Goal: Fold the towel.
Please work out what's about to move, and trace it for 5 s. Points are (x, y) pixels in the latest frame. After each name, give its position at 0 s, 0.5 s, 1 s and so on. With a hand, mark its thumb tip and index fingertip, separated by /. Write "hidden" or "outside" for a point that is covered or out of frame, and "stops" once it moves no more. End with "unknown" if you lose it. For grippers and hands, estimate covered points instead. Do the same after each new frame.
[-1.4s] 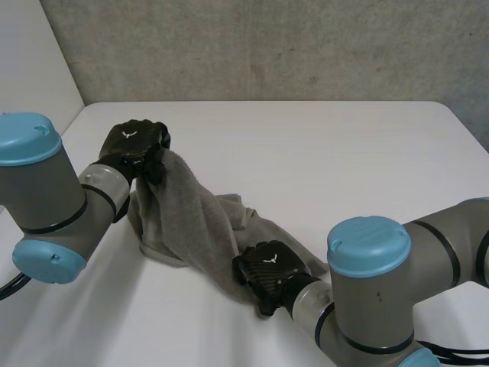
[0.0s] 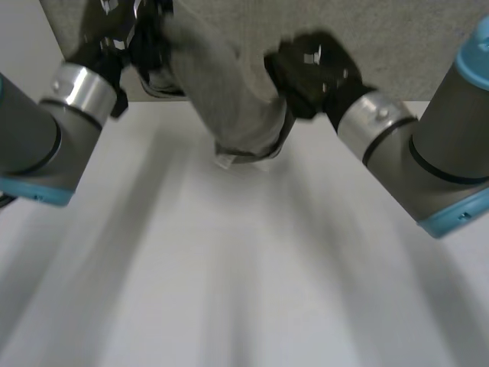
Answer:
gray towel: (223, 92) (221, 195) (225, 211) (230, 211) (227, 212) (225, 213) (225, 212) (225, 210) (224, 209) (248, 115) (248, 177)
left robot hand: (154, 65)/(167, 27) (163, 214)/(189, 173) (149, 224)/(178, 184) (129, 205)/(152, 174) (115, 204)/(133, 180) (103, 203)/(116, 185) (101, 201)/(114, 183) (100, 195)/(113, 177) (97, 188)/(111, 170) (49, 70)/(67, 42) (89, 119)/(99, 100)
right robot hand: (302, 113)/(274, 76) (326, 218)/(294, 185) (347, 233)/(319, 201) (362, 231)/(339, 196) (369, 237)/(349, 197) (371, 240)/(355, 197) (355, 230)/(344, 195) (350, 214)/(345, 195) (353, 217)/(340, 201) (420, 55)/(403, 21) (374, 115)/(348, 87)

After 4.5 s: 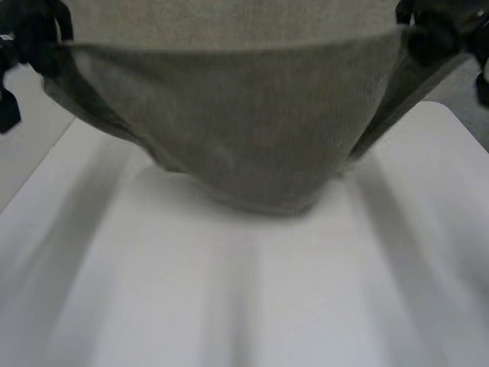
gray towel: (248, 115) (248, 177) (227, 95) (233, 159) (240, 166) (245, 197) (245, 205) (244, 208) (257, 207) (291, 210) (308, 213)
left robot hand: (49, 70)/(67, 42) (89, 119)/(99, 100) outside (90, 167)/(102, 145) (67, 163)/(80, 138) (101, 183)/(111, 162) (116, 186)/(126, 138) (127, 198)/(137, 126) (131, 206)/(140, 130) (130, 202)/(138, 124) (131, 197)/(140, 118)
right robot hand: (420, 55)/(403, 21) (374, 115)/(348, 87) outside (378, 172)/(348, 136) (410, 157)/(377, 117) (381, 178)/(353, 148) (376, 174)/(351, 133) (382, 210)/(356, 166) (405, 222)/(382, 186) (408, 181)/(386, 147) (328, 165)/(303, 127)

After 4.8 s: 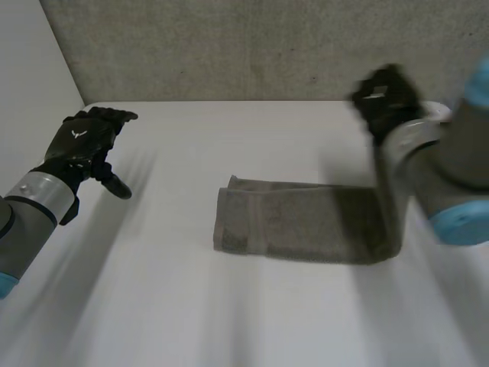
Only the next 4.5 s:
gray towel: (321, 215) (288, 211) (290, 218) (290, 218) (290, 218) (285, 219) (284, 219) stops
left robot hand: (128, 196)/(137, 116) (136, 200)/(146, 121) (147, 204)/(160, 125) (164, 211)/(183, 134) (182, 218)/(207, 142) (164, 208)/(185, 130) (191, 208)/(217, 129) (215, 246)/(245, 189) (199, 276)/(231, 222) (201, 287)/(234, 232)
right robot hand: (378, 138)/(355, 101) (252, 205)/(225, 167) (366, 266)/(330, 203) (338, 258)/(307, 200) (310, 251)/(285, 198) (261, 273)/(222, 220) (325, 258)/(288, 200) (366, 261)/(345, 216) (370, 263)/(348, 226) (377, 258)/(355, 220)

